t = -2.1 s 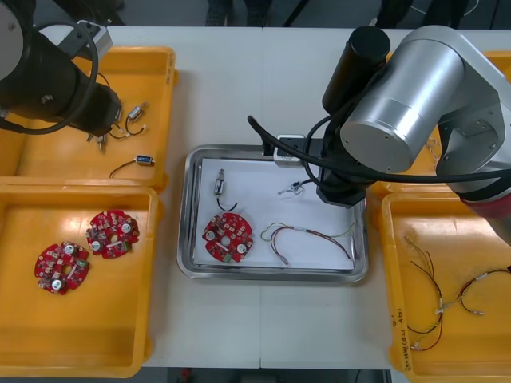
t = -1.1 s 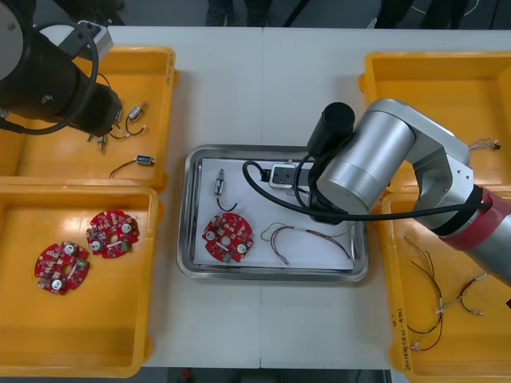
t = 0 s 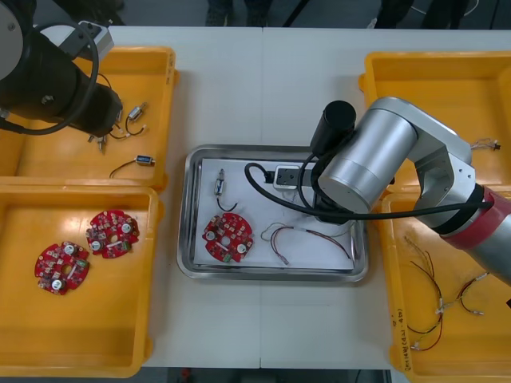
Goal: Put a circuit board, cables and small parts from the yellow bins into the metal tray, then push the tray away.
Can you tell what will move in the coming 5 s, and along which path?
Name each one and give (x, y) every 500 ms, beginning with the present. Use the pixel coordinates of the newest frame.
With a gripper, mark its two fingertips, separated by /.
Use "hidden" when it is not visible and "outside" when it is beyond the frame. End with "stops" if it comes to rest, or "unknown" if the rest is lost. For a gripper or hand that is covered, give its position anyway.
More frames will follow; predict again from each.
small solenoid with black wire: (99, 126) (101, 127) (121, 131) hidden hidden hidden hidden hidden hidden (245, 184) (245, 184)
left gripper: (98, 120)/(107, 126) (100, 122)/(109, 127) (118, 126)/(128, 131) (170, 146)/(180, 151) (223, 171)/(232, 175) (241, 184)/(250, 188) (241, 185)/(250, 189) (240, 185)/(252, 190) (236, 180)/(257, 189) (196, 157)/(211, 172) (137, 138)/(144, 158)
right gripper: (318, 219)/(320, 200) (333, 208)/(336, 188) (361, 165)/(368, 147) (413, 140)/(422, 123) (478, 157)/(485, 141) outside outside outside outside (501, 224)/(498, 210) (477, 224)/(473, 210)

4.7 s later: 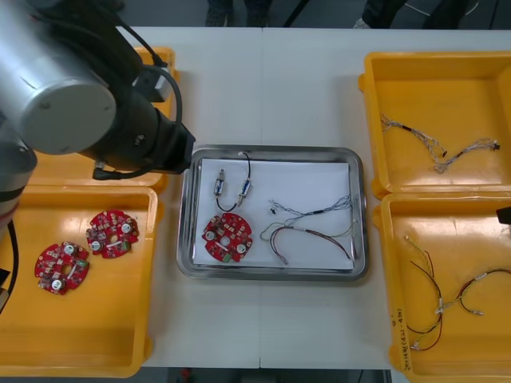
left gripper: (172, 144)/(184, 164) (113, 134)/(118, 154) (83, 155)/(86, 174) (52, 176)/(54, 194) (22, 197)/(22, 214) stops
right gripper: (501, 224)/(498, 210) (461, 224)/(457, 210) (415, 241)/(412, 224) (369, 258)/(368, 239) (323, 275)/(323, 254) (286, 293)/(287, 271) (270, 301)/(272, 281) (266, 298)/(268, 277) (267, 295)/(268, 275) (268, 293)/(269, 273) (268, 287)/(269, 268)

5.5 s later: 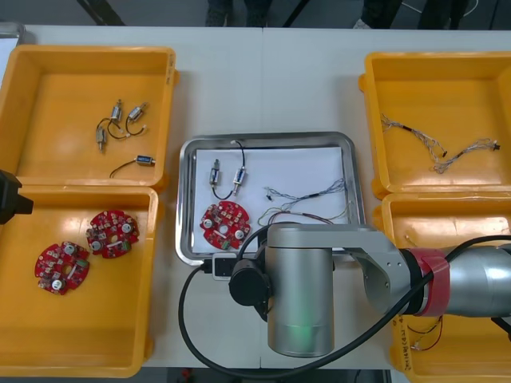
metal tray lined with paper: (270, 197) (275, 173) (276, 154) (276, 136) (275, 120) (275, 107) (275, 96) (279, 87) (279, 80) (275, 74) (275, 74)
round red circuit board: (225, 225) (232, 200) (232, 180) (231, 161) (230, 145) (231, 132) (233, 120) (238, 108) (239, 99) (236, 93) (236, 93)
small solenoid with black wire: (216, 179) (223, 156) (224, 138) (224, 121) (223, 107) (223, 95) (225, 83) (234, 71) (235, 63) (232, 56) hidden
small solenoid with black wire: (239, 172) (246, 149) (247, 131) (246, 115) (244, 101) (244, 89) (247, 77) (256, 67) (257, 59) (253, 53) hidden
white wire bundle: (307, 194) (312, 171) (312, 152) (310, 135) (308, 120) (307, 107) (309, 95) (314, 87) (314, 82) (311, 76) (311, 76)
red, black and yellow cable: (302, 222) (306, 197) (306, 177) (305, 158) (303, 141) (303, 128) (304, 115) (308, 107) (307, 101) (303, 96) (303, 96)
right gripper: (267, 276)/(267, 256) (269, 249)/(269, 230) (266, 225)/(266, 207) (263, 204)/(263, 186) (259, 186)/(259, 169) (259, 172)/(259, 156) (259, 160)/(260, 144) (263, 148)/(266, 132) (265, 141)/(268, 125) (262, 133)/(265, 118) (270, 138)/(277, 124)

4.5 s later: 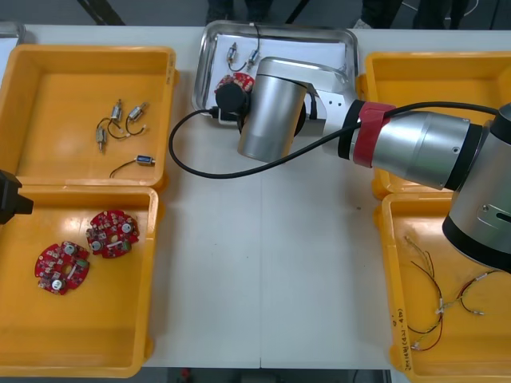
right gripper: (262, 133)/(265, 118) (270, 138)/(277, 124) (278, 143)/(288, 130) (314, 138)/(325, 123) (364, 135)/(373, 119) (438, 151)/(443, 135) (480, 191)/(481, 176) (499, 221)/(497, 207) (501, 233)/(500, 219) stops

